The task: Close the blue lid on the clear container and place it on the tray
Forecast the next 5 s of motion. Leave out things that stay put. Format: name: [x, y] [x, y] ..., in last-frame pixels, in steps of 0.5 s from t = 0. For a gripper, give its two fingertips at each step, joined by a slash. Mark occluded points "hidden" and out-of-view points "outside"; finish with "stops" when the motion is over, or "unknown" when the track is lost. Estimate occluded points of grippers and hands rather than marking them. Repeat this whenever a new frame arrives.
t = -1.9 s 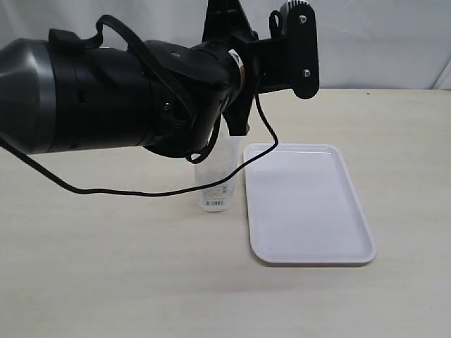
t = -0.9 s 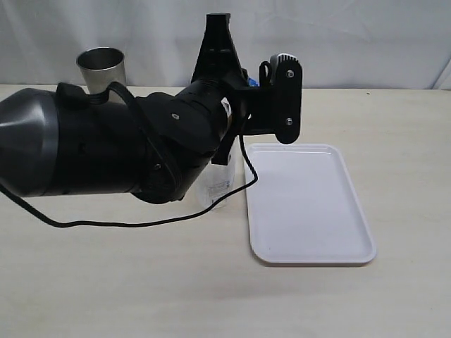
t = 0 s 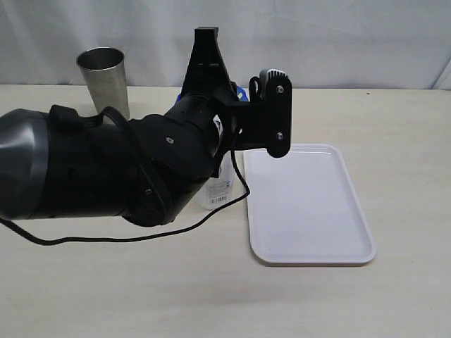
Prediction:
robot's left gripper: [227, 89]/[227, 91] [238, 93]/[238, 95] [237, 91]/[237, 93] [240, 93]/[240, 95] [230, 116]/[230, 117] [235, 126]/[235, 127] [234, 135]/[234, 137] [235, 143]/[235, 145] [235, 143]/[235, 145] [230, 129]/[235, 161] [212, 126]/[223, 164]

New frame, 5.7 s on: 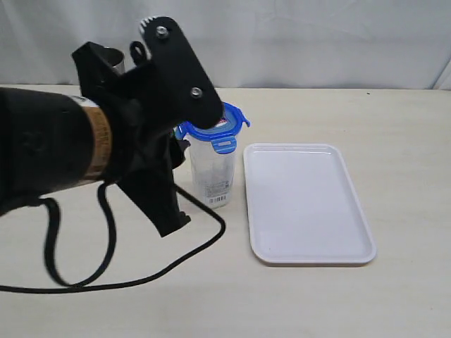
robot's left gripper: [171, 122]/[185, 149] [165, 102]/[165, 102] [170, 123]/[170, 123] [148, 145]/[172, 186] [196, 148]/[218, 191] [216, 147]/[235, 190] [220, 146]/[240, 190] stops

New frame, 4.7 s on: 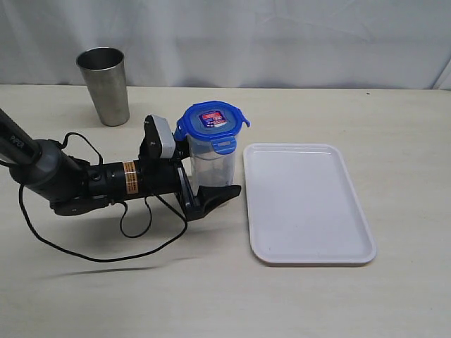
clear container with blue lid: [212, 154] [212, 154] [214, 156] [194, 167] [183, 173] [181, 175] [179, 176] [179, 175] stops
robot's left gripper: [220, 145]/[241, 189] [222, 148]/[239, 182] [222, 148]/[237, 178] [219, 157]/[231, 188] [196, 172]/[197, 206] [196, 172]/[197, 206] [196, 172]/[197, 206] [196, 169]/[198, 204] stops
robot's right gripper: outside outside outside outside outside outside outside [409, 68]/[435, 73] [232, 124]/[257, 128] [203, 134]/[227, 139] [189, 139]/[213, 145]

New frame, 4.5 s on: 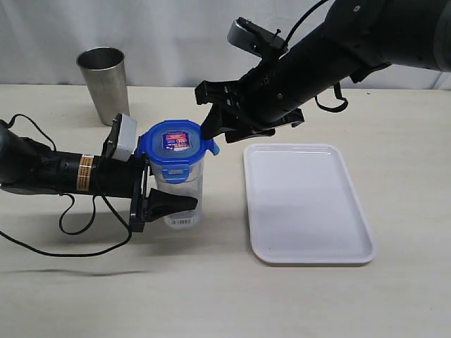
robot's left gripper: [196, 168]/[198, 203] [196, 168]/[198, 202] [196, 168]/[198, 202] [197, 168]/[199, 202] [198, 168]/[201, 202] [198, 168]/[201, 202] [197, 167]/[201, 200] [195, 162]/[201, 194] [194, 161]/[200, 193] [199, 164]/[200, 203] [200, 166]/[199, 206]
robot's right gripper: [202, 134]/[227, 139] [188, 142]/[213, 148] [182, 148]/[202, 155] [179, 150]/[207, 156] [197, 120]/[230, 120] [180, 159]/[186, 125] [182, 175]/[183, 143] [184, 173]/[183, 143] [180, 172]/[180, 142] [170, 180]/[180, 141] [207, 107]/[234, 81]

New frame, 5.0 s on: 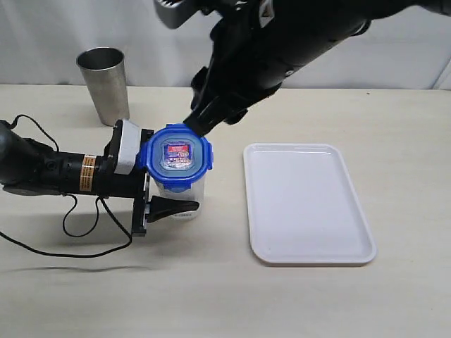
robot's right gripper: [201, 109]/[228, 82] [210, 153]/[228, 136] [191, 89]/[216, 78] [189, 106]/[210, 97] [178, 116]/[192, 99] [174, 144]/[188, 120] [179, 146]/[191, 120] [178, 162]/[185, 135] [171, 162]/[180, 140] [164, 165]/[174, 144] [160, 165]/[170, 144]

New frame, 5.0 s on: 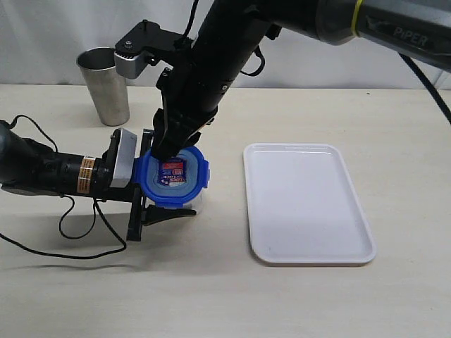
clear container with blue lid: [173, 177] [174, 177] [174, 177] [175, 176] [174, 174] [172, 176] [173, 175] [174, 170] [175, 165] [174, 170] [173, 173]
robot's left gripper: [202, 170]/[198, 213] [202, 170]/[198, 213] [202, 170]/[198, 213] [201, 169]/[198, 212] [201, 168]/[198, 211] [201, 170]/[197, 213] [201, 169]/[197, 213] [200, 165]/[198, 208] [198, 162]/[198, 203] [200, 165]/[197, 207] [200, 167]/[197, 210]
robot's right gripper: [160, 165]/[170, 144] [164, 169]/[174, 148] [161, 171]/[172, 151] [178, 164]/[189, 138] [186, 166]/[195, 139] [185, 181]/[194, 158] [187, 174]/[195, 151] [185, 164]/[192, 137] [172, 147]/[179, 116] [178, 167]/[184, 138] [178, 173]/[183, 152]

